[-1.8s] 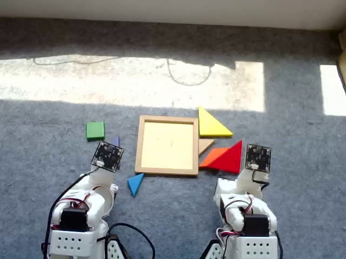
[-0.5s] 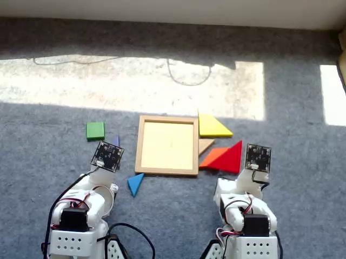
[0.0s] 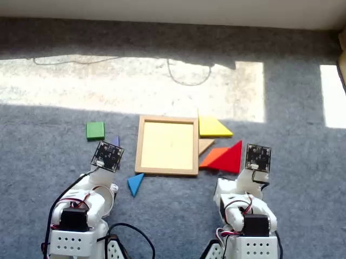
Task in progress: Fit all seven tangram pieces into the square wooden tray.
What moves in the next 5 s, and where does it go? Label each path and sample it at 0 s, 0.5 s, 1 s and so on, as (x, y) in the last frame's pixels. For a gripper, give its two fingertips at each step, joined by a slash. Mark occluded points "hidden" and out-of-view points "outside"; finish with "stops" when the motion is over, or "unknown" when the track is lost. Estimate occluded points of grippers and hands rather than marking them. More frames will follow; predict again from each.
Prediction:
right gripper: (238, 187)/(243, 187) (238, 187)/(243, 187) (239, 187)/(245, 187) (247, 184)/(253, 185) (255, 168)/(260, 169) (252, 147)/(257, 148) (234, 135)/(240, 134) (218, 131)/(227, 128) (209, 131)/(223, 125) (207, 130)/(223, 124) (204, 130)/(221, 124)

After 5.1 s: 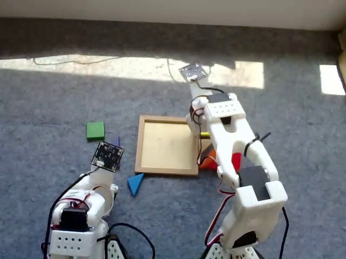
yellow large triangle: (211, 125) (213, 126) (214, 127) (218, 128) (221, 129) (223, 130) (235, 133) (252, 138) (252, 139) stops
right gripper: (204, 130)/(220, 124) (209, 132)/(226, 126) (211, 133)/(228, 126) (214, 133)/(231, 127) (214, 135)/(232, 128) (213, 136)/(231, 129) (224, 133)/(243, 131) (243, 126)/(264, 130) (245, 122)/(267, 126) (237, 135)/(260, 136) (232, 145)/(255, 144)

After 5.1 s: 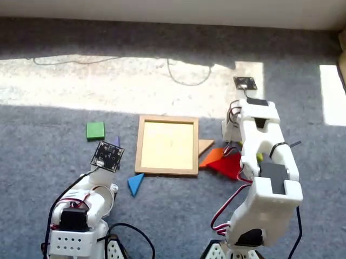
yellow large triangle: (253, 142) (253, 142) (253, 142) (253, 141) (251, 140) (251, 140) (251, 140) (250, 140) (251, 140) (251, 139) (246, 136)
right gripper: (231, 146)/(254, 145) (232, 146)/(255, 145) (233, 146)/(256, 146) (232, 146)/(256, 146) (231, 144)/(255, 144) (233, 144)/(256, 145) (232, 145)/(255, 145) (232, 145)/(254, 144) (236, 143)/(256, 143) (240, 142)/(256, 142) (239, 139)/(251, 139)

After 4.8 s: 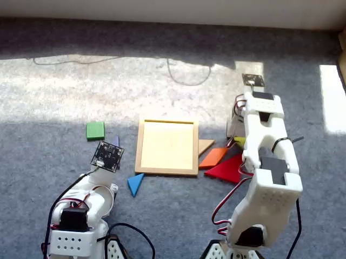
yellow large triangle: (250, 139) (239, 132) (221, 130) (199, 141) (195, 151) (195, 156) (195, 159) (195, 160) (193, 158) stops
square wooden tray: (168, 145) (168, 145) (168, 145) (168, 145) (168, 145) (168, 145) (168, 145) (168, 145) (168, 145) (168, 146) (175, 147)
right gripper: (244, 141)/(256, 142) (233, 135)/(244, 134) (214, 133)/(225, 132) (192, 144)/(203, 142) (187, 153)/(198, 152) (187, 157)/(198, 157) stops

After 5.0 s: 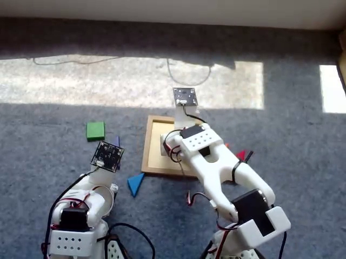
yellow large triangle: (194, 157) (195, 156) (189, 156) (188, 158) (194, 157) (200, 155) (204, 154) stops
red large triangle: (229, 169) (231, 169) (234, 169) (235, 170) (236, 171) (237, 172) (238, 173) (238, 173) (238, 173) (239, 172) (241, 171)
orange parallelogram: (217, 156) (221, 156) (221, 156) (221, 156) (222, 158) (223, 160) (223, 161) (223, 161) (223, 161) (223, 158) (223, 155)
tan small triangle: hidden (220, 142) (220, 142) (220, 142) hidden hidden hidden hidden (225, 142) (225, 140) (225, 137)
square wooden tray: (175, 147) (183, 148) (183, 148) (183, 148) (185, 149) stops
right gripper: (187, 159)/(197, 159) (188, 159)/(200, 156) (181, 160)/(195, 154) (178, 164)/(193, 158) (188, 160)/(203, 155) (199, 155)/(215, 152) (208, 148)/(224, 145) (230, 147)/(246, 148) (232, 162)/(247, 168) (230, 167)/(245, 175) (230, 169)/(244, 179)

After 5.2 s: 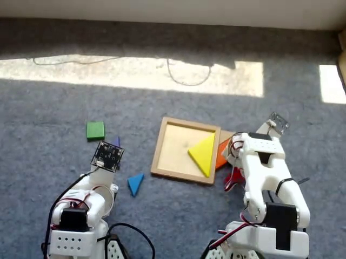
red large triangle: (242, 170) (246, 168) (250, 135) stops
right gripper: (230, 169)/(244, 179) (235, 168)/(247, 177) (240, 149)/(251, 159) (242, 145)/(255, 151) (242, 137)/(259, 140) (240, 130)/(260, 133) (239, 130)/(261, 134) (238, 133)/(263, 138) (237, 135)/(264, 141) (237, 136)/(264, 142) (240, 131)/(265, 137)

